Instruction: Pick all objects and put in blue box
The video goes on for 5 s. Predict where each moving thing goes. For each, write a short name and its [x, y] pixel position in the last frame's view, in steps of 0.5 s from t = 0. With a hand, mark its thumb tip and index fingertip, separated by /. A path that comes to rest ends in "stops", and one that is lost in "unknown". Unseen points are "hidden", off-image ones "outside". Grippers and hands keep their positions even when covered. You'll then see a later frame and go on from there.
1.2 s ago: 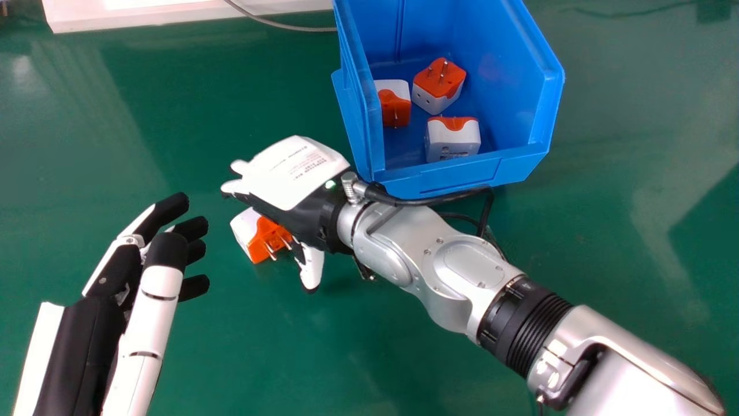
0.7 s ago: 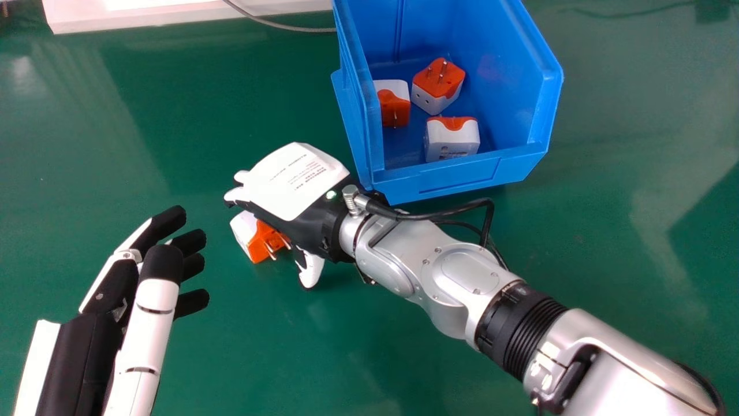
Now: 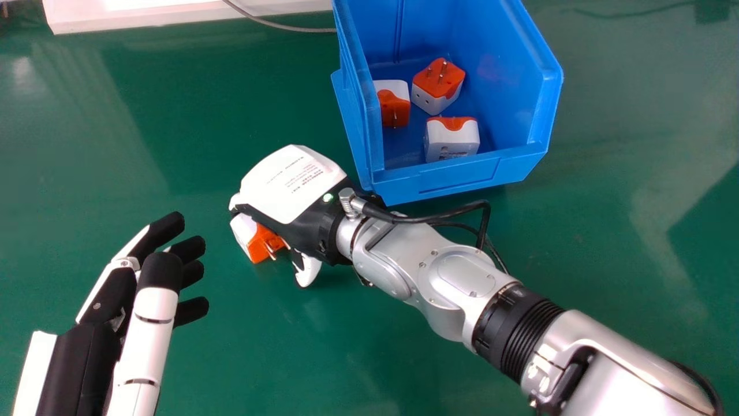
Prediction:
white and orange plug adapter: [261, 233] [267, 247] [273, 257] [276, 253] [273, 238] [272, 208] [287, 183] [310, 168] [374, 140] [437, 113] [458, 97]
left robot hand: [163, 258]/[179, 218] [158, 265]/[175, 224] [153, 271]/[171, 228] [148, 271]/[167, 228] [146, 249]/[162, 210] [150, 212]/[161, 181] [158, 187]/[163, 163] [154, 174]/[157, 155] [148, 173]/[149, 153] [143, 172]/[141, 152] [141, 174]/[136, 154]
right robot hand: [301, 284]/[234, 216] [294, 291]/[237, 229] [288, 297]/[241, 241] [287, 296]/[249, 243] [278, 280]/[245, 225] [270, 251]/[242, 191] [278, 227]/[257, 161] [296, 215]/[284, 141] [353, 185]/[354, 107] [411, 155]/[425, 73] [434, 137]/[446, 57]

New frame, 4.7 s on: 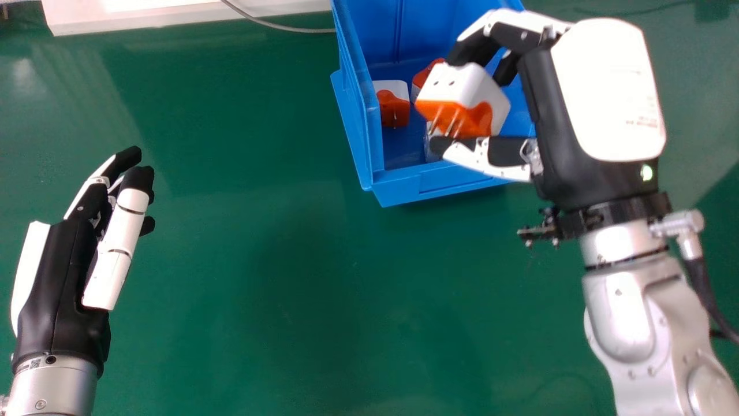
white and orange plug adapter: [463, 102] [455, 94] [446, 86] [450, 80] [455, 81] [459, 91] [454, 91] [454, 90] [450, 90] [448, 94] [449, 98]
white and orange plug adapter: [439, 86] hidden hidden [440, 83] [440, 83] [433, 75] [430, 67] [430, 67] [425, 67] [422, 71] [425, 75]
left robot hand: [141, 171]/[137, 151] [140, 175]/[136, 155] [140, 180]/[134, 159] [139, 185]/[133, 164] [138, 192]/[133, 170] [141, 186]/[139, 162] [143, 178]/[143, 154] [150, 176]/[151, 154] [148, 168]/[149, 148] [140, 166]/[143, 148] [129, 166]/[133, 148]
right robot hand: [434, 143]/[453, 59] [433, 132]/[441, 56] [432, 121]/[430, 53] [442, 111]/[432, 52] [447, 108]/[436, 53] [443, 107]/[437, 22] [412, 94]/[445, 0] [398, 84]/[453, 0] [393, 106]/[473, 0] [430, 229]/[525, 109] [463, 304]/[564, 202]

